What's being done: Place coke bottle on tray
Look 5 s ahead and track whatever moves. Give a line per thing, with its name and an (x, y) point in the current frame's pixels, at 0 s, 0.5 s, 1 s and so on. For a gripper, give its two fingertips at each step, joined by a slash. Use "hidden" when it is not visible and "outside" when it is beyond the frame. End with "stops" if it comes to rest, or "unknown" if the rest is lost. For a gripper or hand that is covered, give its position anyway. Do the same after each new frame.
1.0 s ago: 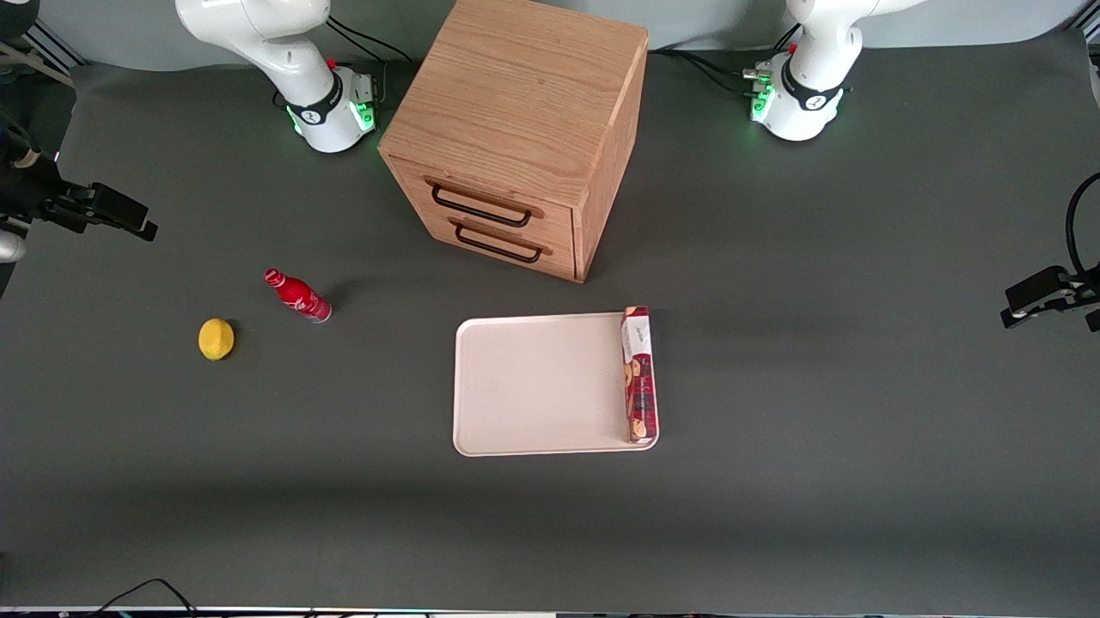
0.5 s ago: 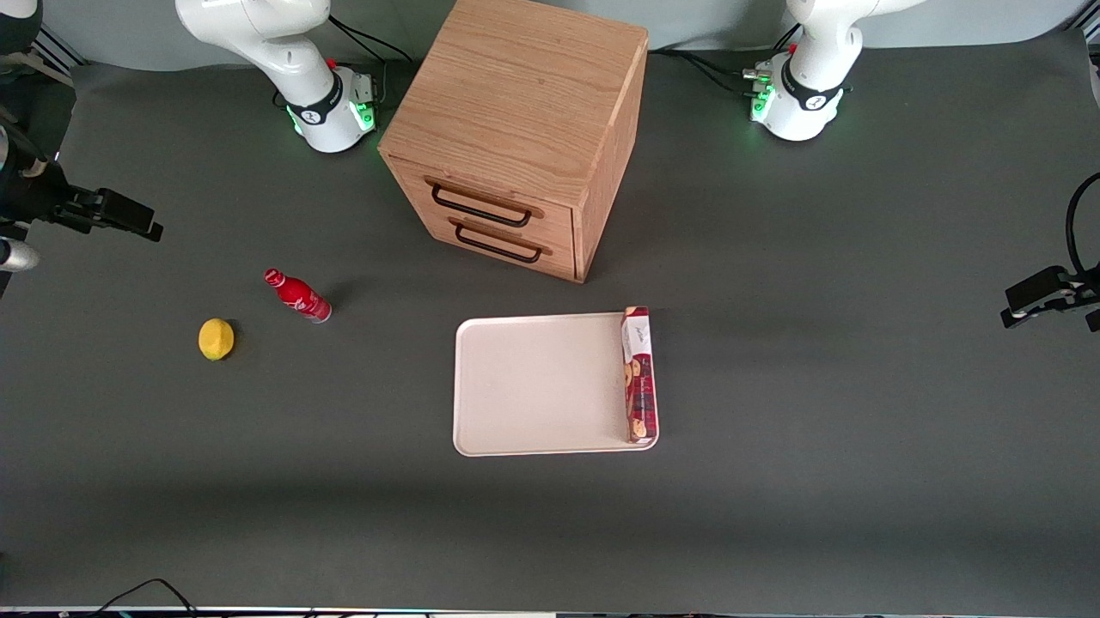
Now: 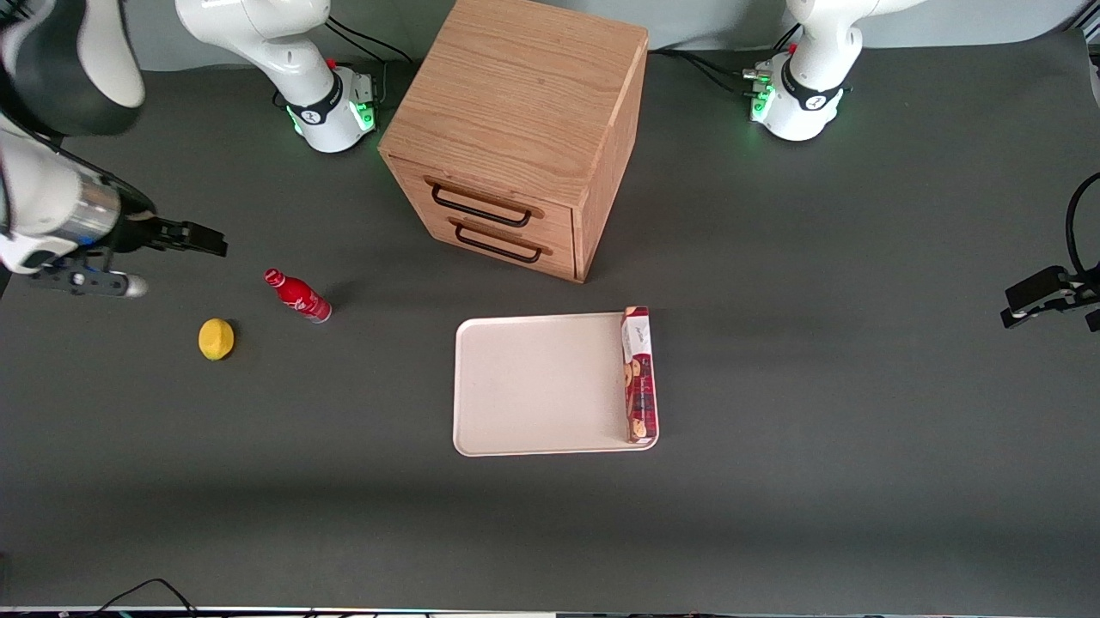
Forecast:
red coke bottle: (299, 297) (299, 297) (299, 297) (299, 297) (294, 300) (249, 292) (360, 322) (459, 370) (480, 379) stops
gripper: (169, 245)/(224, 251) (237, 265)/(284, 269) (259, 271)/(292, 274) (265, 278)/(288, 280) (268, 283)/(283, 284) (211, 269)/(231, 269) (324, 298)/(345, 301) (437, 350)/(455, 356) (464, 361)/(481, 367) (413, 344)/(464, 365) (209, 243)/(280, 255)

